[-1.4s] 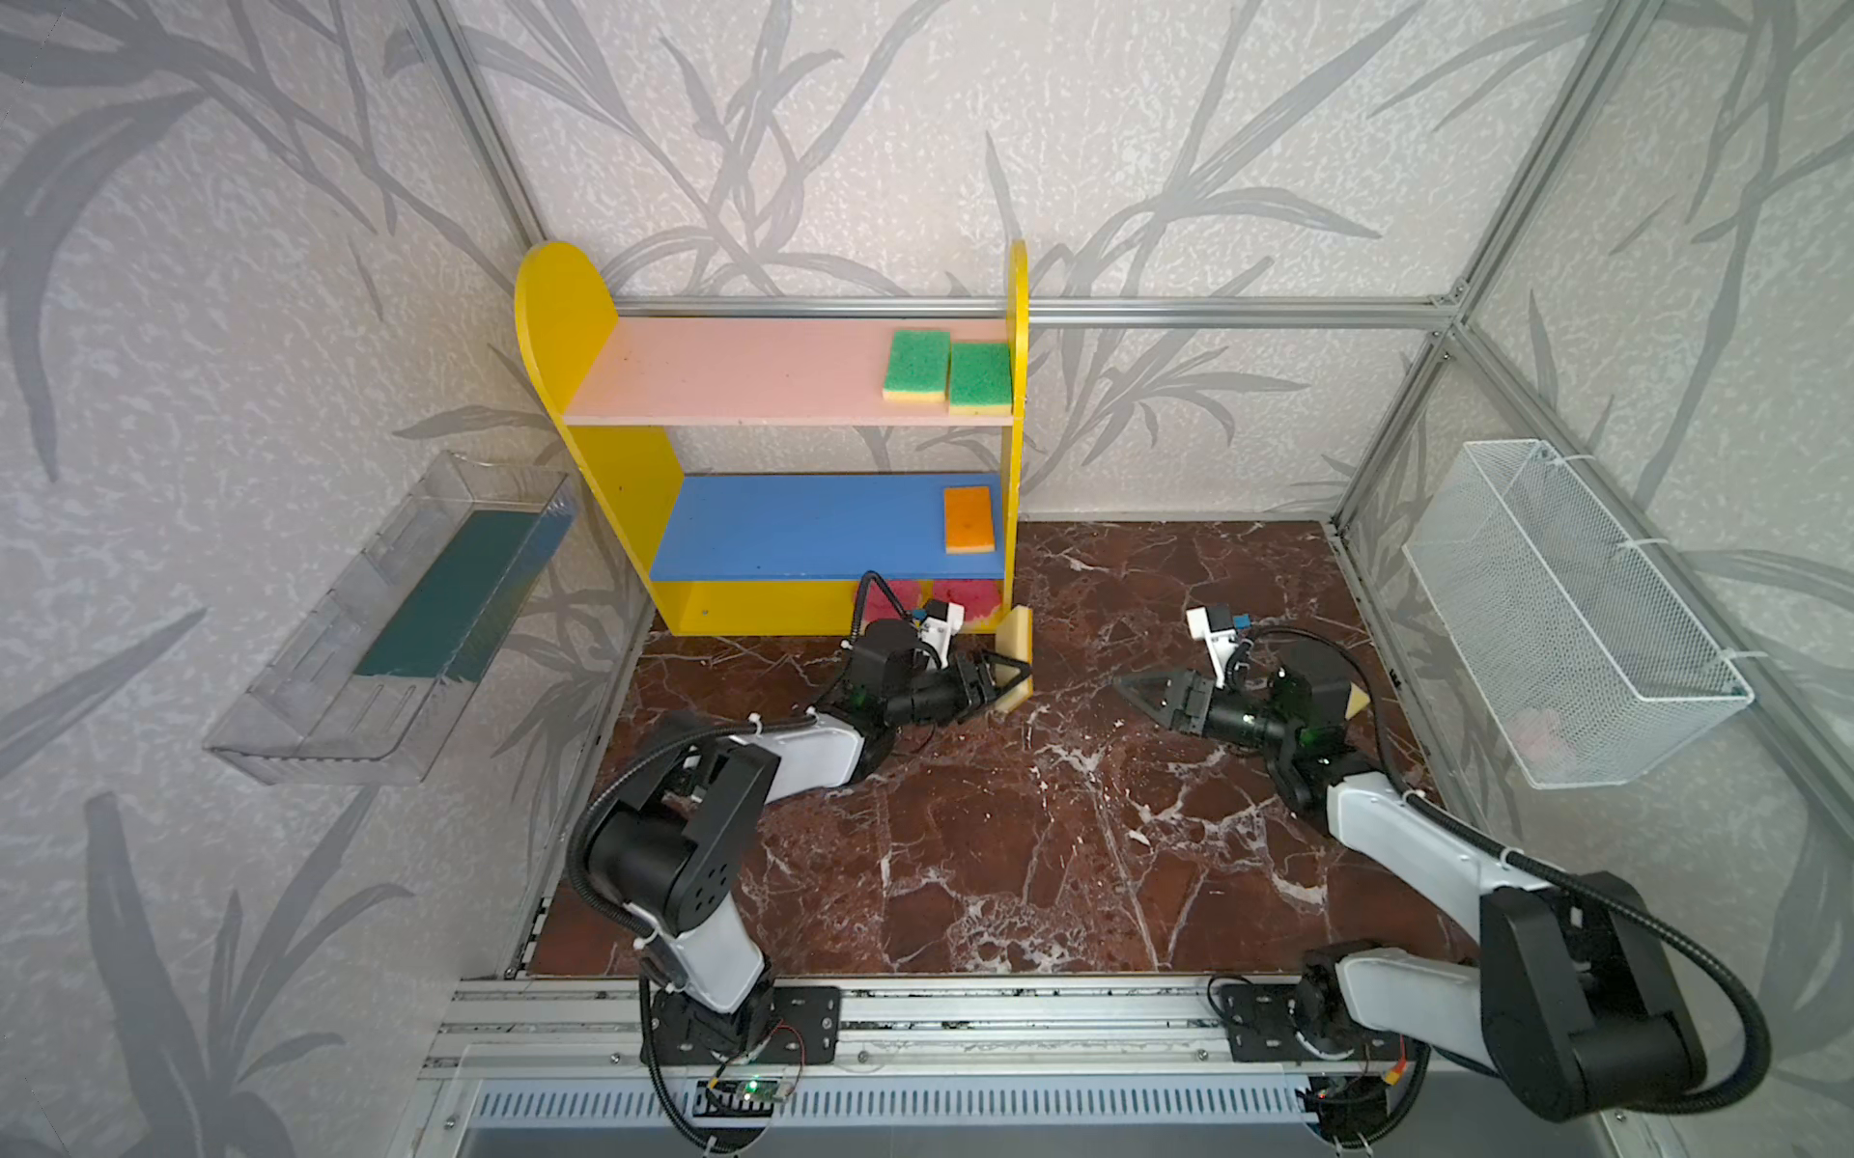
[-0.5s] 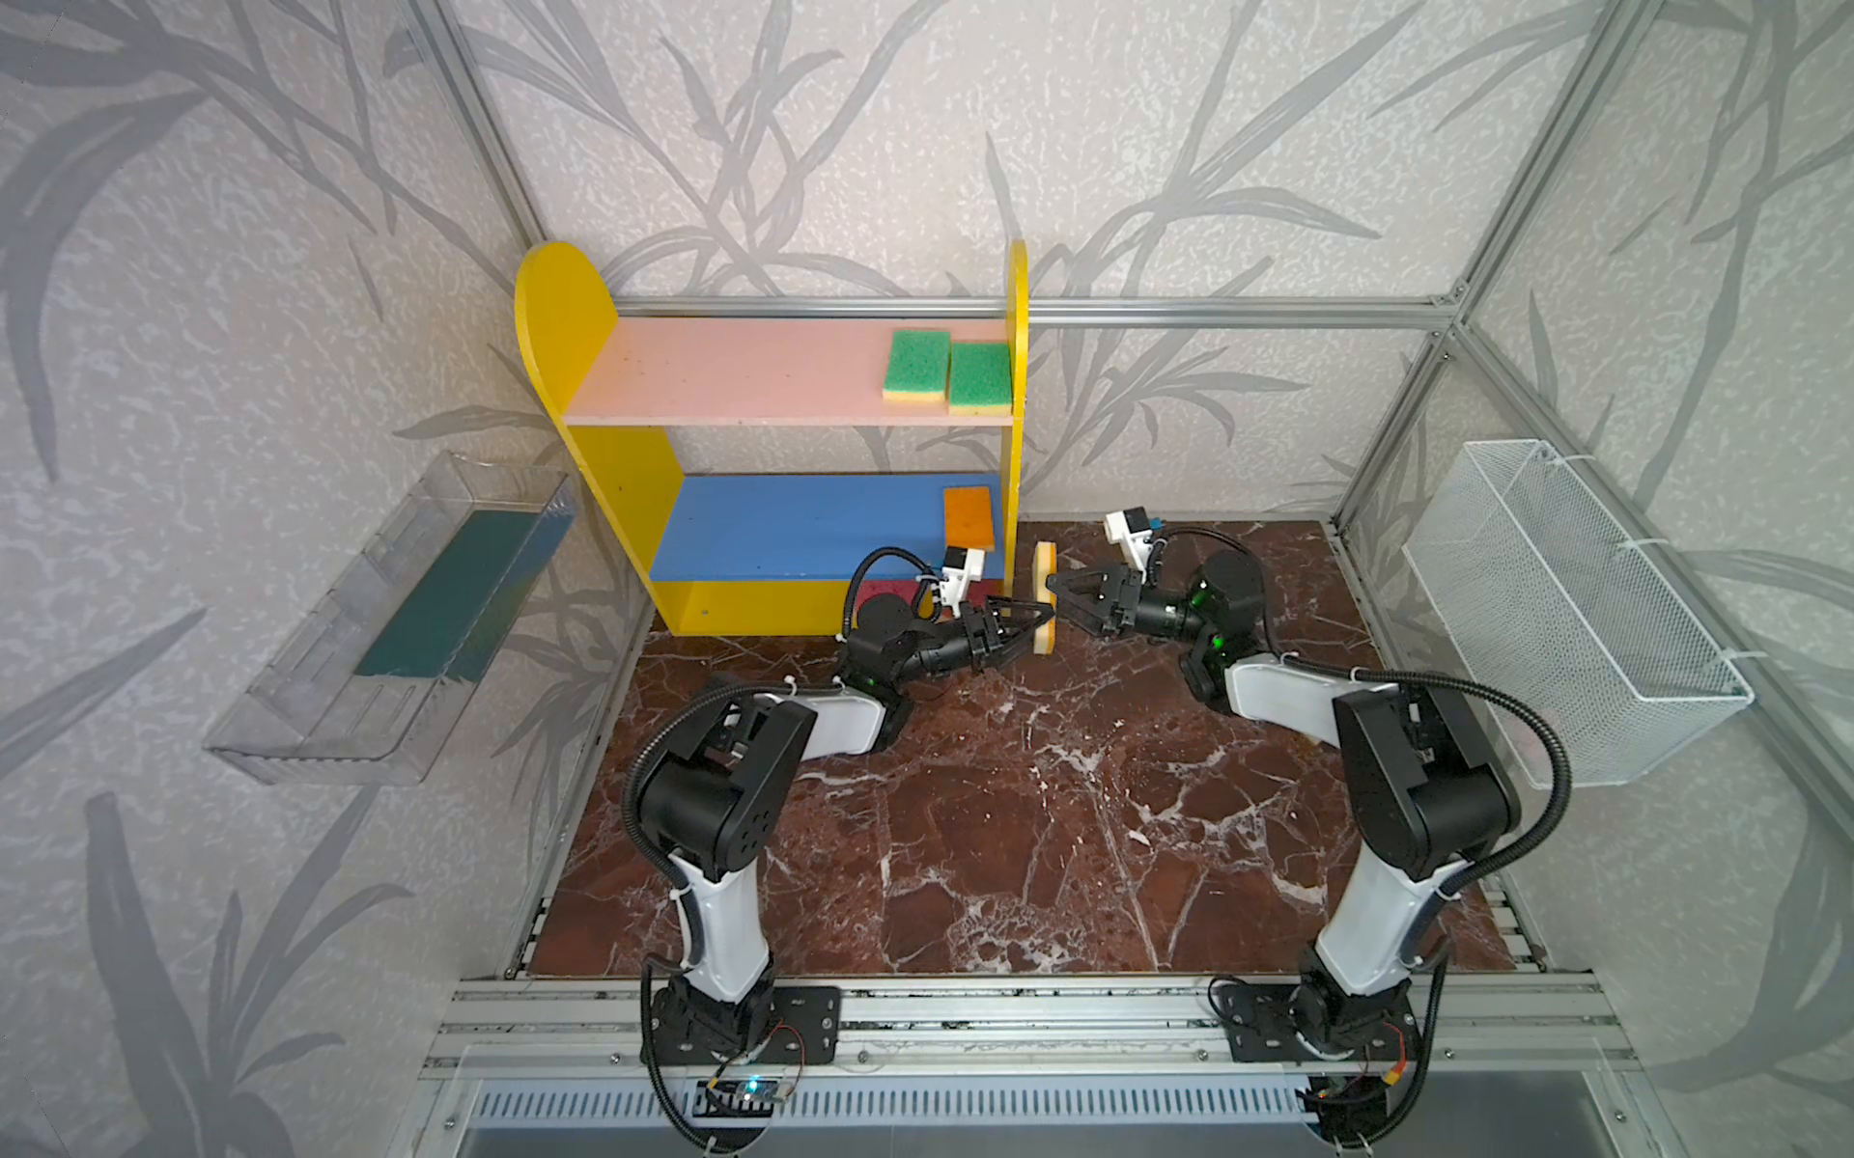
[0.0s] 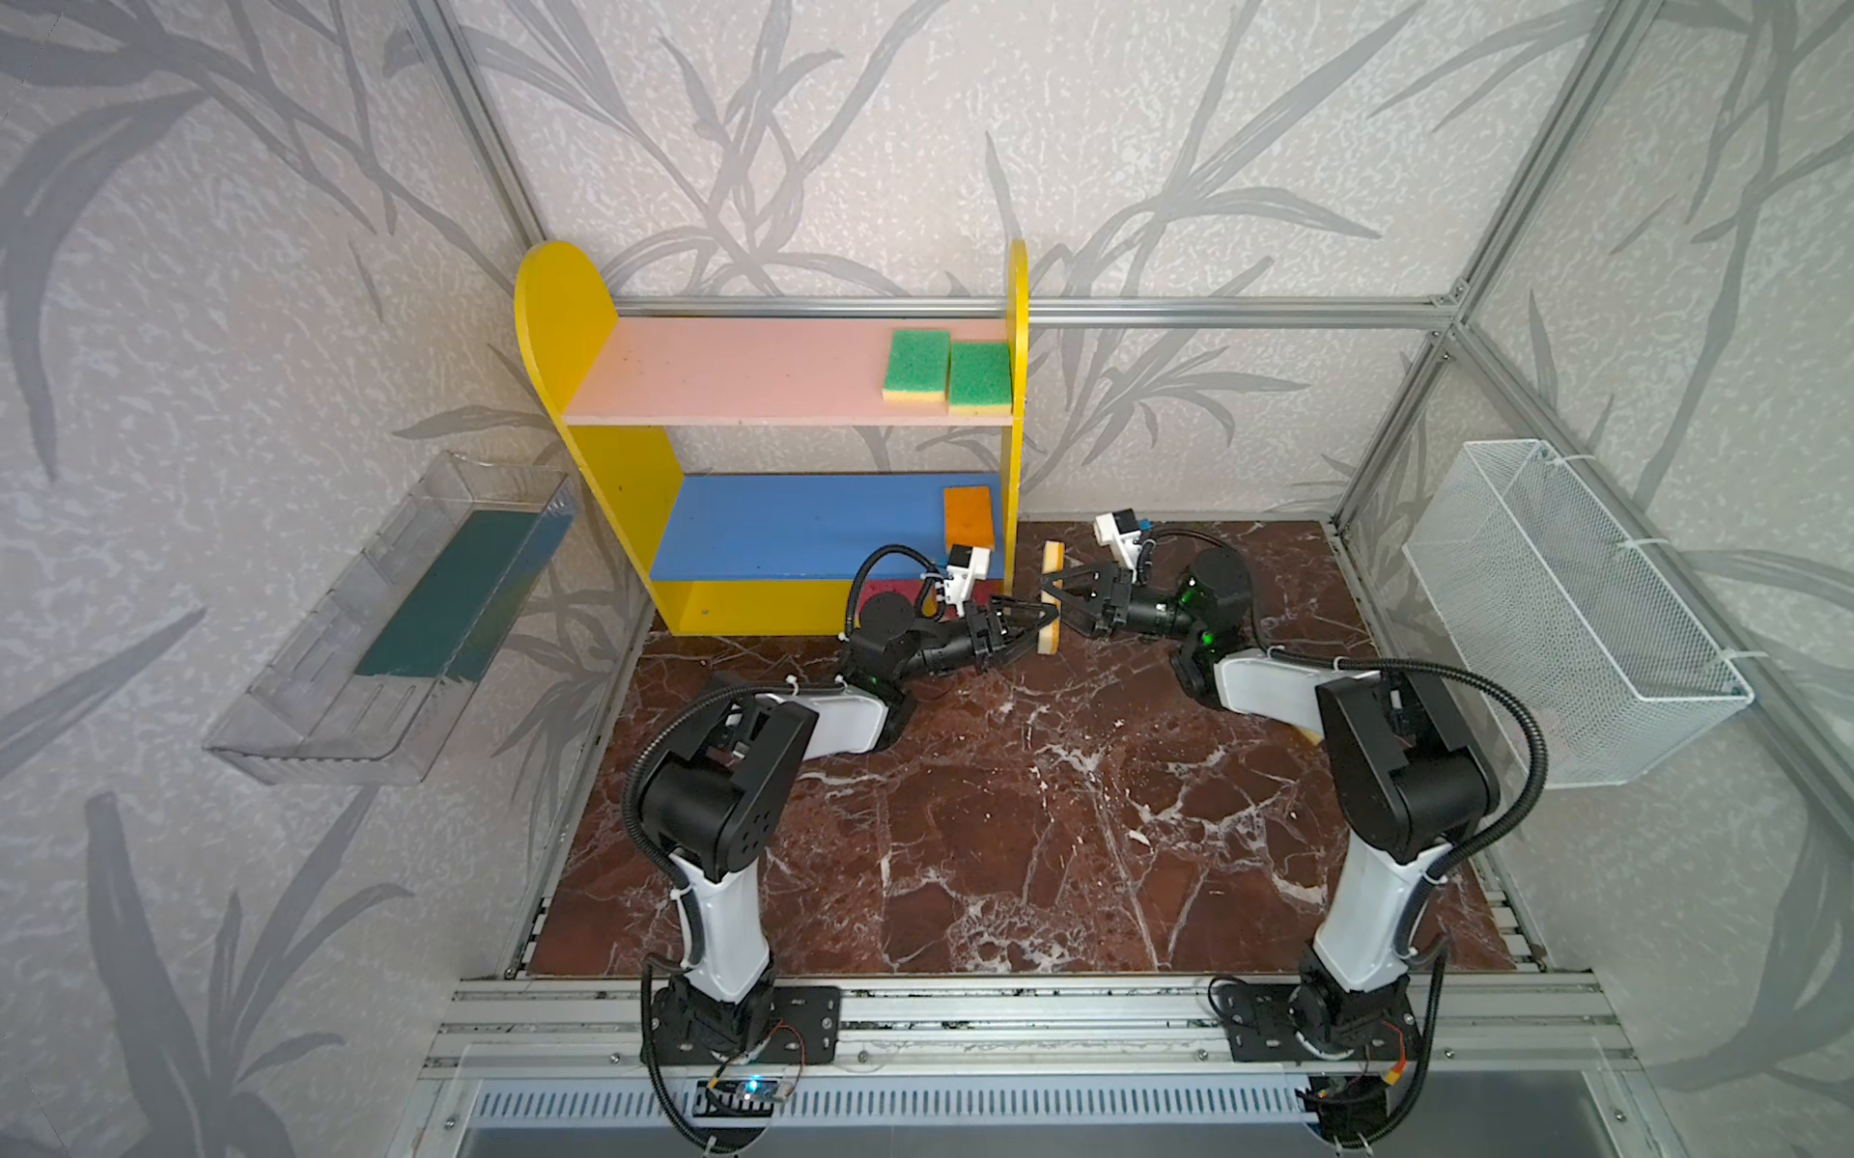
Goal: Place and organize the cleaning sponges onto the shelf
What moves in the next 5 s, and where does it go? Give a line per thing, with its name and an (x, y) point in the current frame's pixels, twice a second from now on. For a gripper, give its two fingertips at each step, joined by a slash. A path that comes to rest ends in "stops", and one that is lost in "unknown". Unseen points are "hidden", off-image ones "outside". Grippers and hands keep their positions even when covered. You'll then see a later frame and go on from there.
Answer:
orange and yellow sponge: (1052, 596) (1061, 639) (1071, 681) (1081, 724) (1049, 764) (1049, 764) (1038, 764) hidden hidden hidden hidden
robot's left gripper: (1051, 628)/(1055, 615) (1050, 633)/(1055, 619) (1033, 654)/(1050, 634) (965, 742)/(1015, 738) (959, 757)/(1016, 764) (948, 754)/(1006, 759) (925, 757)/(986, 765) (983, 763)/(1049, 786) (997, 780)/(1064, 799) stops
robot's right gripper: (1041, 583)/(1038, 600) (1036, 589)/(1035, 601) (1040, 600)/(1043, 611) (1051, 715)/(1091, 715) (1062, 727)/(1110, 730) (1051, 761)/(1087, 773) (1026, 780)/(1059, 789) (1100, 726)/(1139, 742) (1124, 731)/(1168, 753) stops

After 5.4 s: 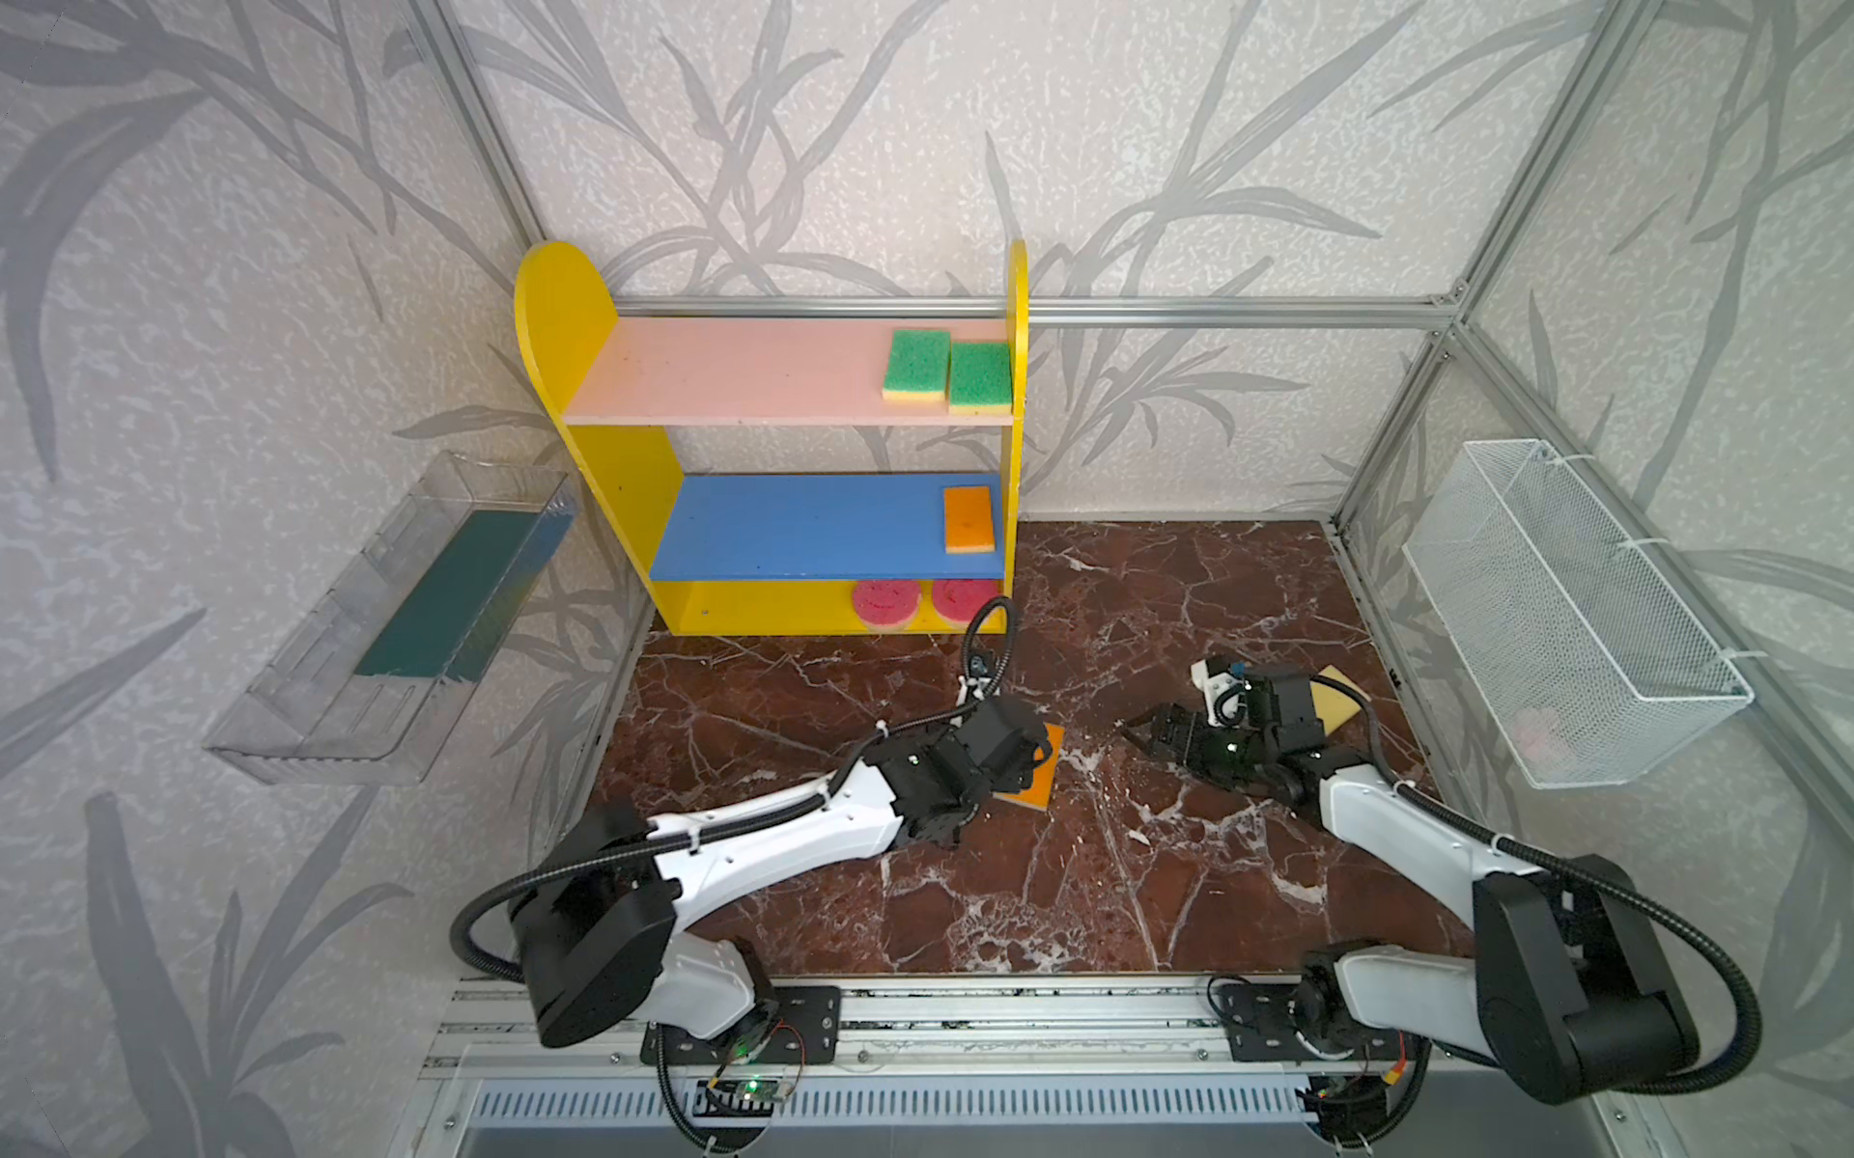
orange and yellow sponge: (1028, 764) hidden hidden hidden (1023, 727) (931, 793) (869, 837) (871, 842) (870, 853) (890, 836) (957, 715)
robot's left gripper: (965, 729)/(1022, 735) (982, 761)/(1052, 779) (994, 782)/(1062, 801) (999, 784)/(1055, 800) (990, 765)/(1041, 779) (893, 669)/(950, 669) (868, 684)/(935, 680) (859, 808)/(928, 803) (843, 843)/(915, 841) (864, 836)/(912, 835) (947, 703)/(980, 689)
robot's right gripper: (1124, 730)/(1168, 753) (1124, 730)/(1168, 752) (1124, 733)/(1168, 755) (1124, 733)/(1168, 755) (1124, 734)/(1168, 755) (1125, 731)/(1168, 752) (1100, 749)/(1145, 762) (1091, 755)/(1137, 766) (1090, 758)/(1137, 769) (1089, 757)/(1135, 767) (1070, 720)/(1099, 728)

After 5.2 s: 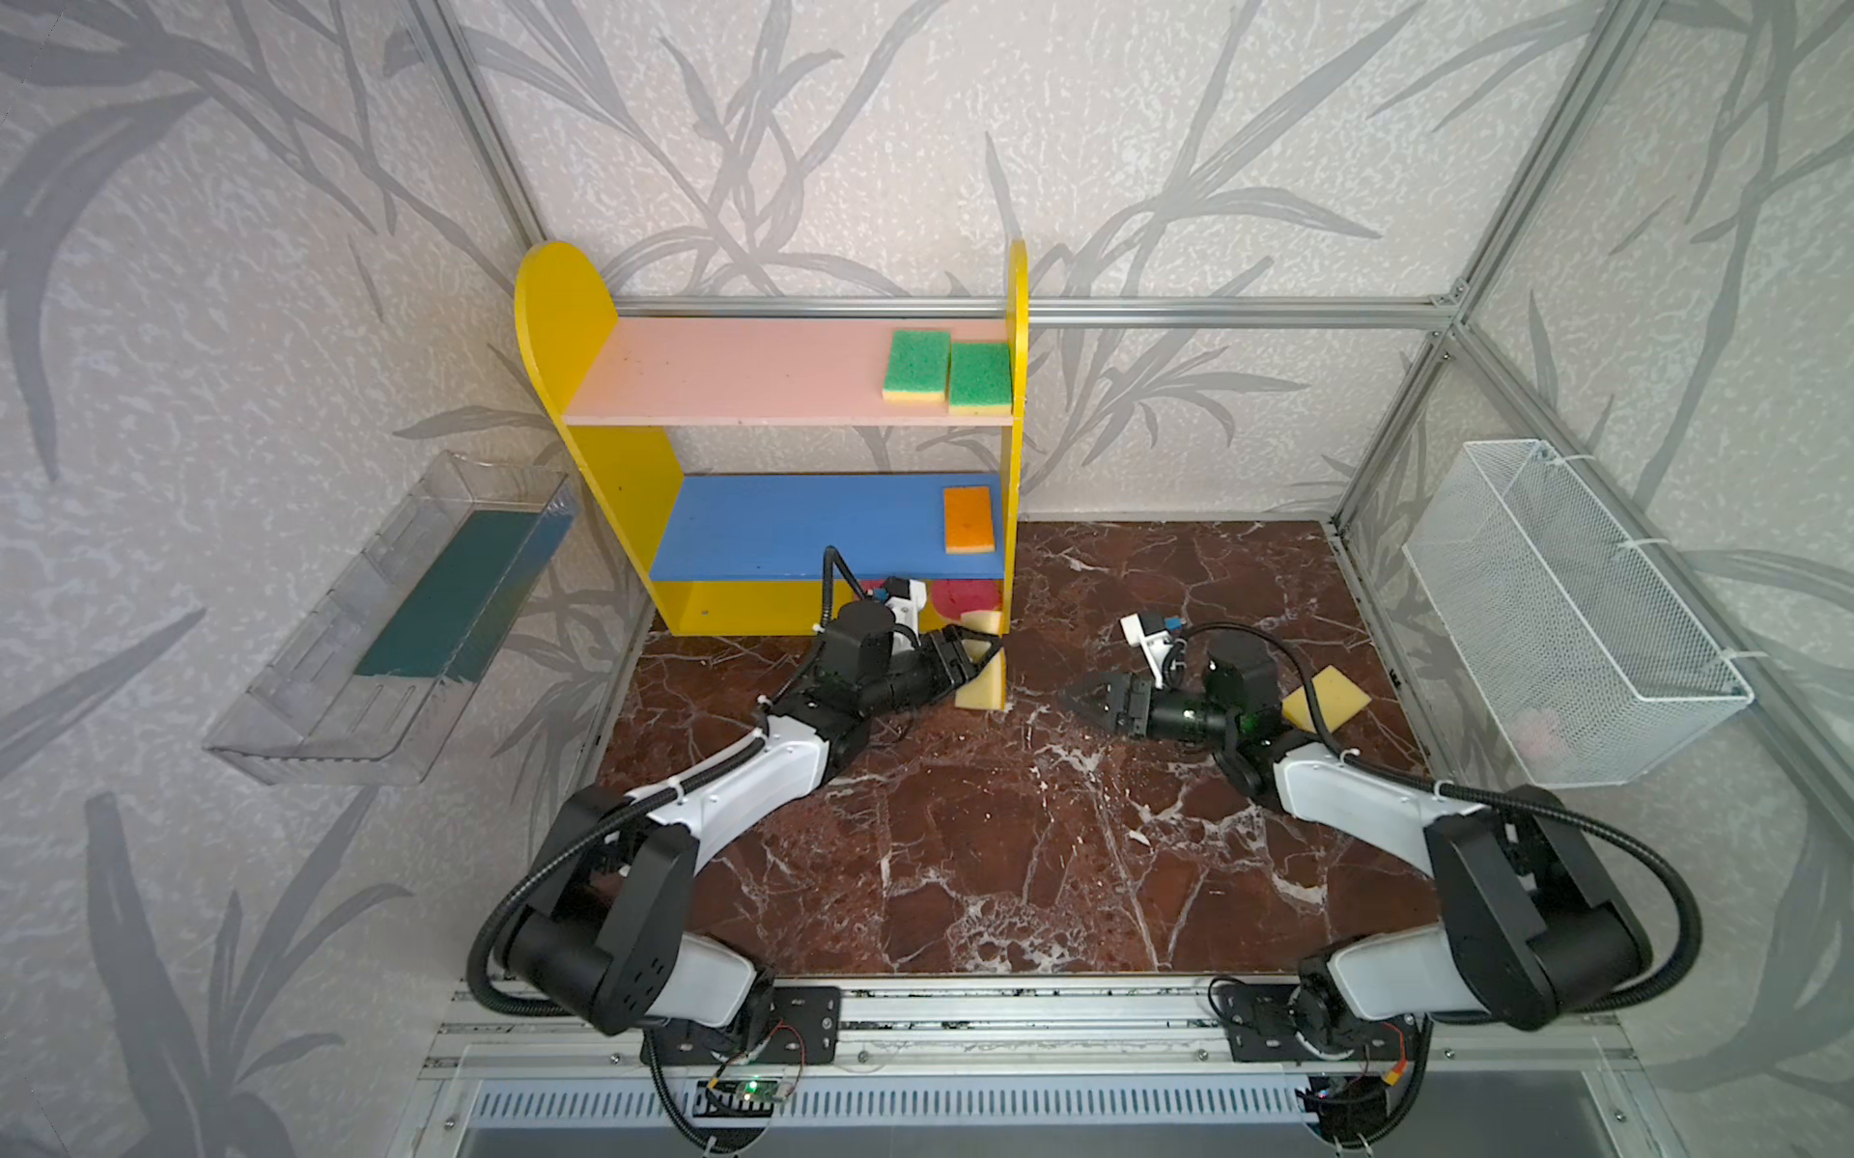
orange and yellow sponge: (985, 660) (985, 617) (987, 592) (992, 595) (1018, 657) (1044, 742) (1036, 768) (1031, 785) (1030, 779) (1024, 761) (1011, 744)
robot's left gripper: (974, 659)/(997, 642) (988, 591)/(1003, 572) (989, 594)/(1003, 575) (994, 597)/(1009, 579) (956, 613)/(991, 584) (884, 716)/(932, 687) (890, 723)/(931, 704) (922, 730)/(942, 724) (900, 734)/(949, 721) (919, 734)/(972, 727) (936, 734)/(995, 742)
robot's right gripper: (1061, 696)/(1079, 704) (1019, 647)/(1036, 640) (1003, 641)/(1024, 632) (1004, 627)/(1006, 626) (1022, 659)/(1023, 658) (1045, 793)/(1063, 777) (1011, 816)/(1054, 778) (1053, 843)/(1053, 843) (1030, 849)/(1030, 849) (1071, 794)/(1071, 794) (1044, 735)/(1044, 735)

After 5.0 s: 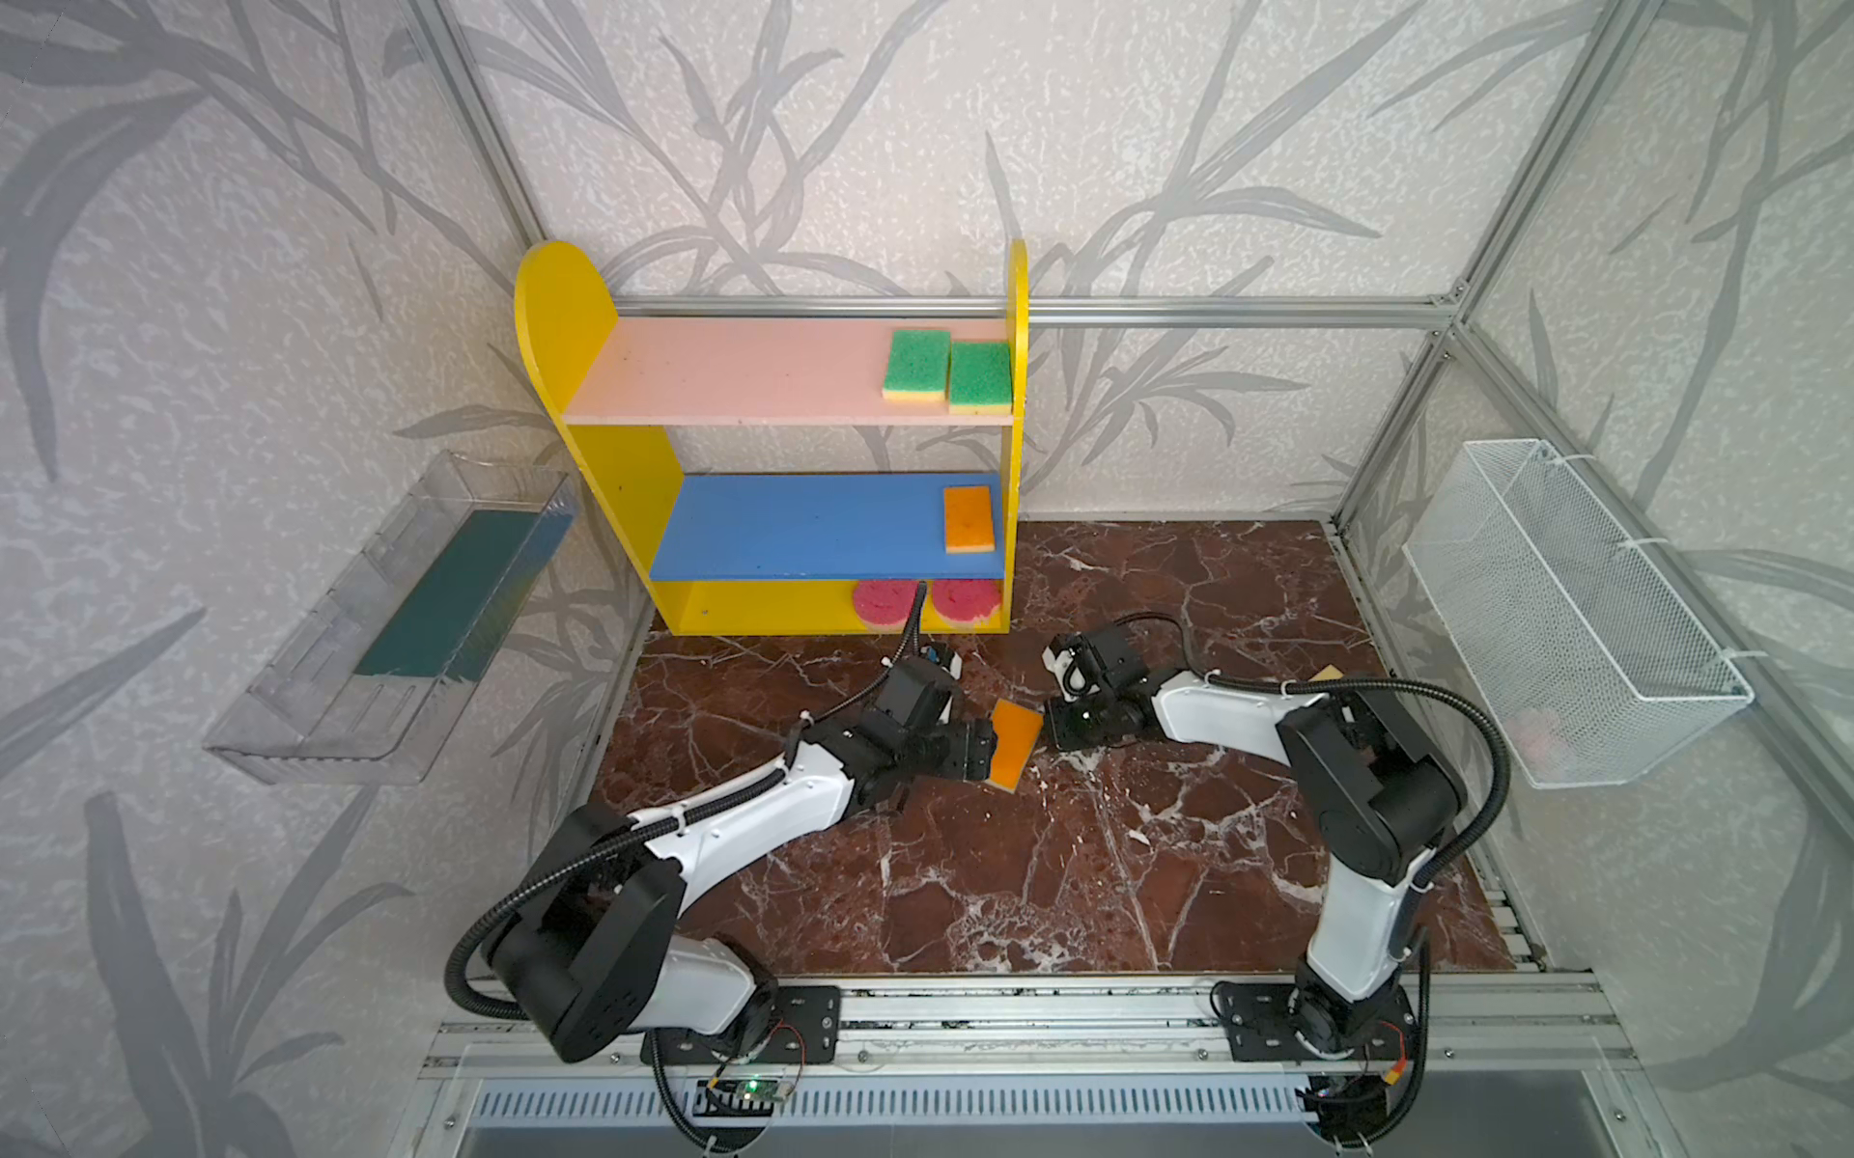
orange and yellow sponge: (1011, 744) (1011, 744) (1013, 744) (1017, 744) hidden (947, 624) (901, 548) (900, 517) (911, 504) (915, 512) (918, 521)
robot's left gripper: (936, 734)/(995, 742) (960, 753)/(1021, 772) (968, 761)/(1027, 781) (981, 766)/(1029, 782) (974, 758)/(1017, 774) (903, 668)/(951, 671) (860, 597)/(907, 596) (869, 563)/(912, 562) (886, 539)/(927, 538) stops
robot's right gripper: (1044, 735)/(1044, 735) (1050, 728)/(1089, 725) (1071, 728)/(1118, 725) stops

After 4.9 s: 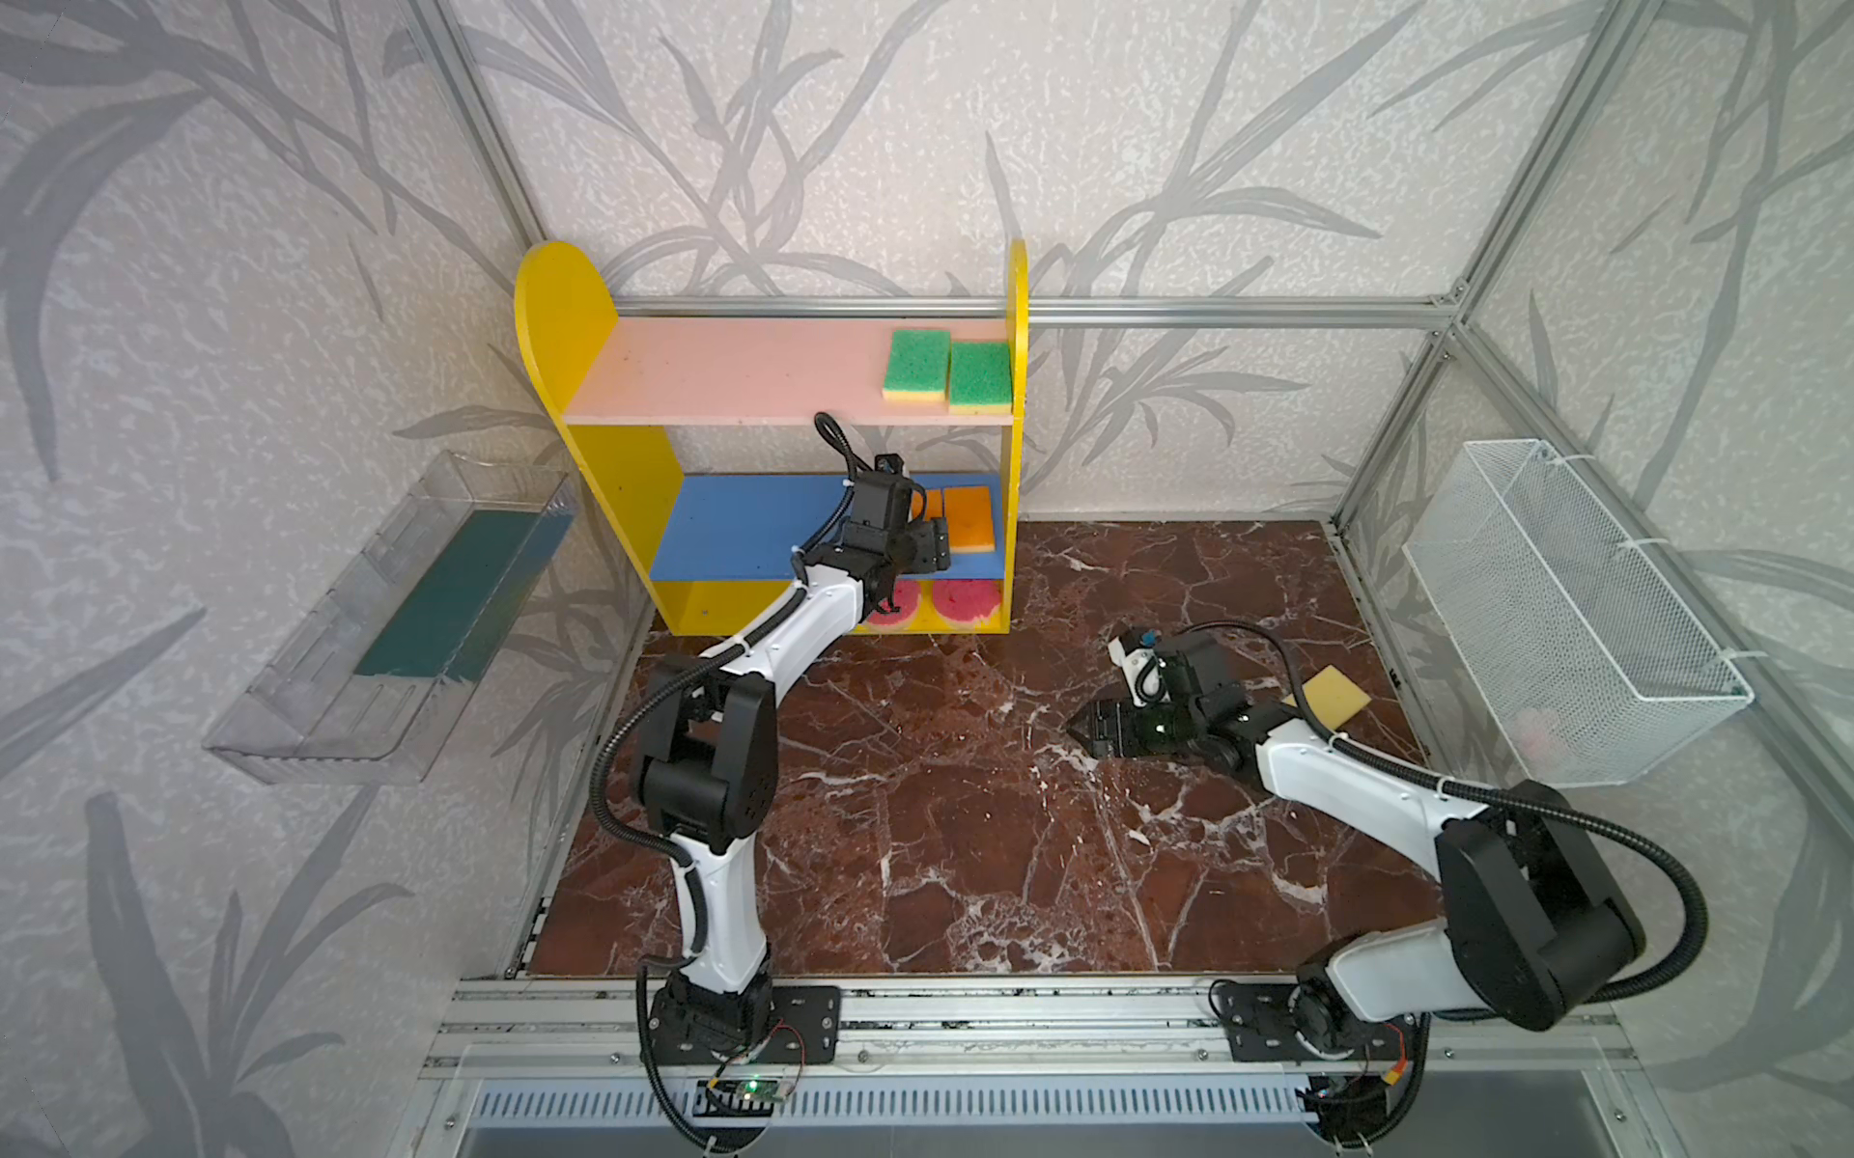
orange and yellow sponge: (1324, 703) (1324, 703) hidden (1321, 706) (1321, 706) (1277, 698) (1216, 688) (1080, 676) (1028, 677) (1015, 680) (957, 707)
robot's left gripper: (888, 535)/(940, 533) (874, 547)/(937, 543) (904, 631)/(969, 632) (955, 719)/(1016, 727) (961, 748)/(1018, 756) (966, 751)/(1022, 758) (986, 740)/(1037, 745) (973, 655)/(1012, 647) (978, 646)/(1016, 638) (991, 648)/(1007, 644) (943, 681)/(961, 678)
robot's right gripper: (1069, 727)/(1115, 724) (1073, 728)/(1122, 724) (1180, 676)/(1235, 691) (1259, 673)/(1324, 706) (1275, 703)/(1338, 739) (1284, 697)/(1325, 719) (1206, 698)/(1240, 713) (1067, 691)/(1088, 689) (1014, 700)/(1031, 690) stops

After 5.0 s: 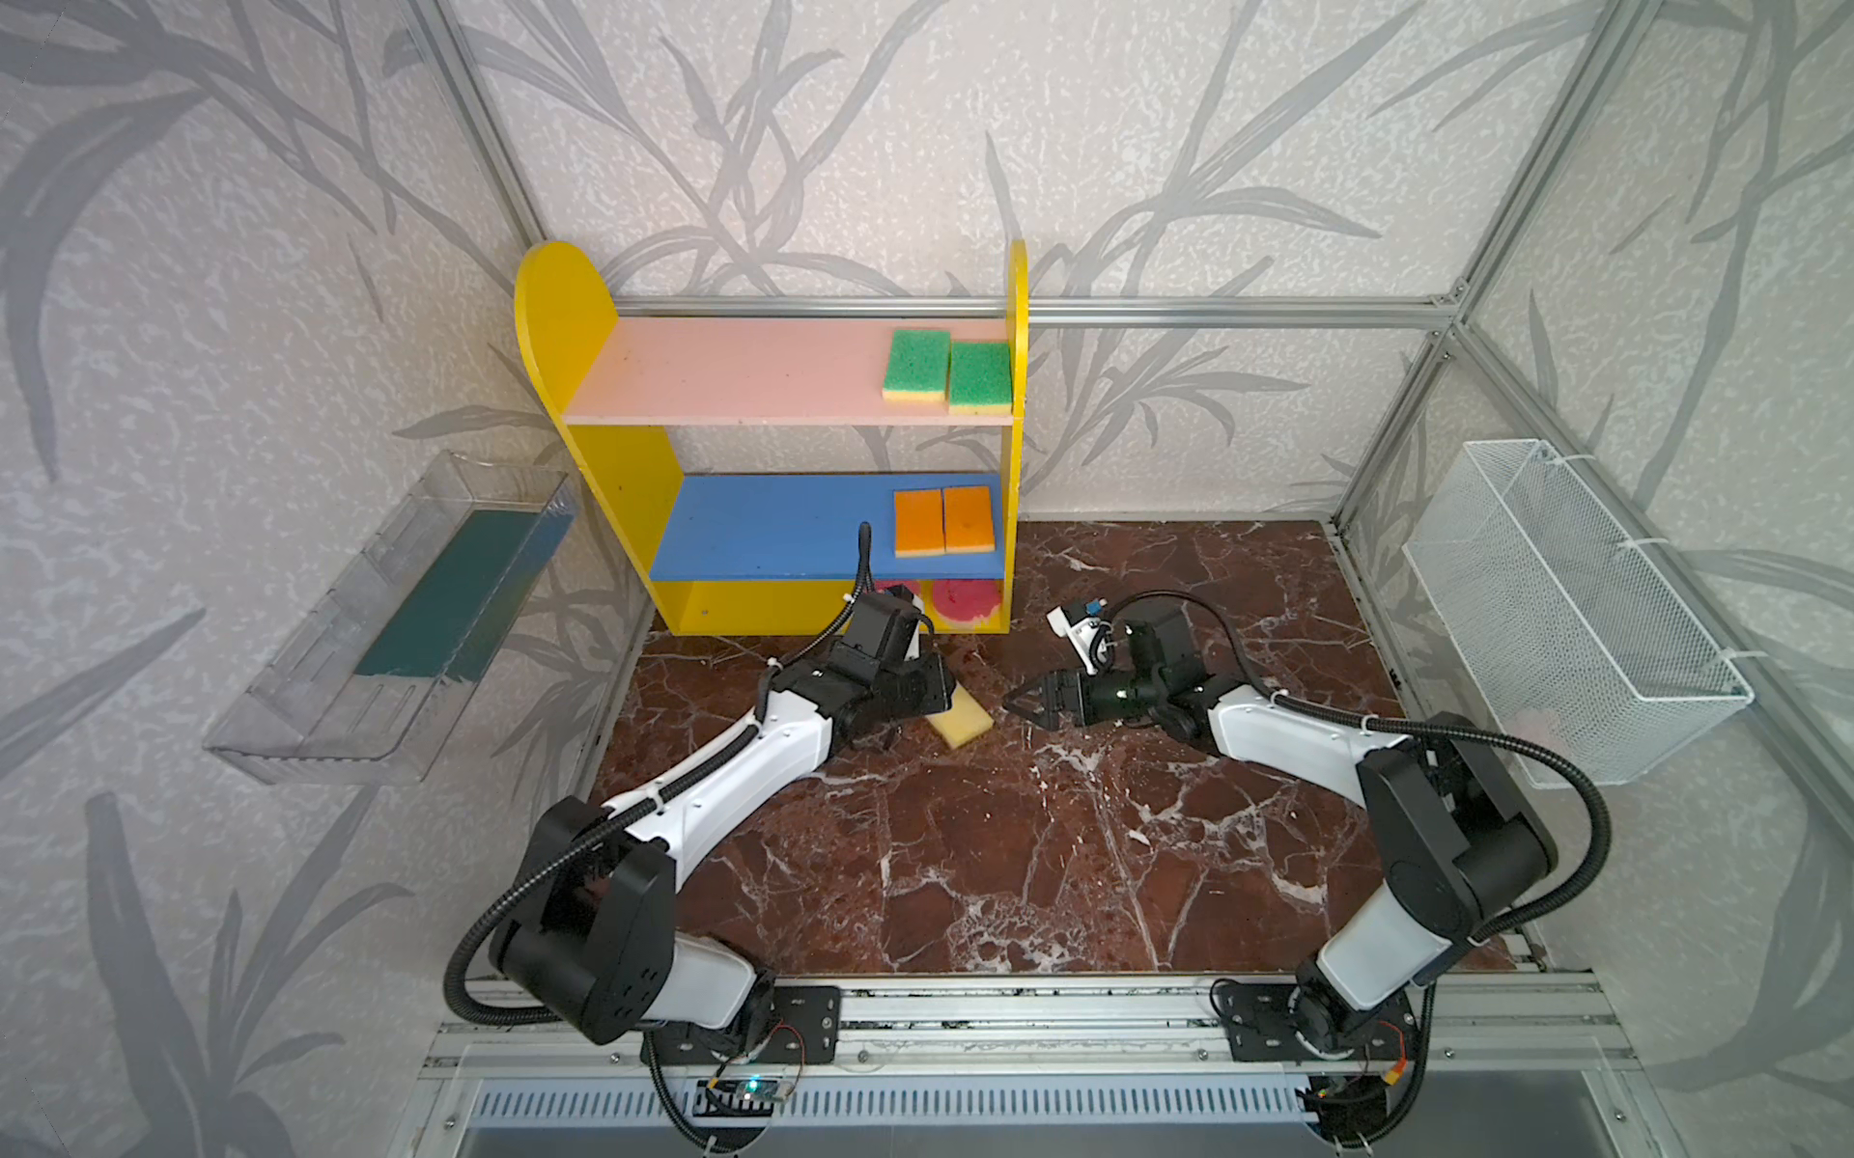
orange and yellow sponge: (953, 709) (947, 709) (947, 708) (943, 703) (954, 683) (967, 671) (980, 662) (991, 667) hidden hidden (936, 764)
robot's left gripper: (938, 684)/(956, 681) (890, 721)/(954, 710) (904, 724)/(942, 716) (920, 711)/(926, 710) (939, 696)/(940, 696) (968, 670)/(968, 670) (974, 678)/(974, 678) (956, 685)/(988, 669) (899, 725)/(951, 702) (840, 753)/(899, 726) (824, 773)/(879, 743)
robot's right gripper: (1006, 702)/(1039, 696) (1025, 703)/(1066, 704) (1028, 708)/(1071, 708) (1028, 708)/(1071, 708) (1010, 701)/(1040, 705) (985, 705)/(1001, 710) (983, 686)/(993, 689) (991, 692)/(996, 693) (1005, 751)/(1015, 744) (963, 806)/(1000, 756) (947, 825)/(985, 781)

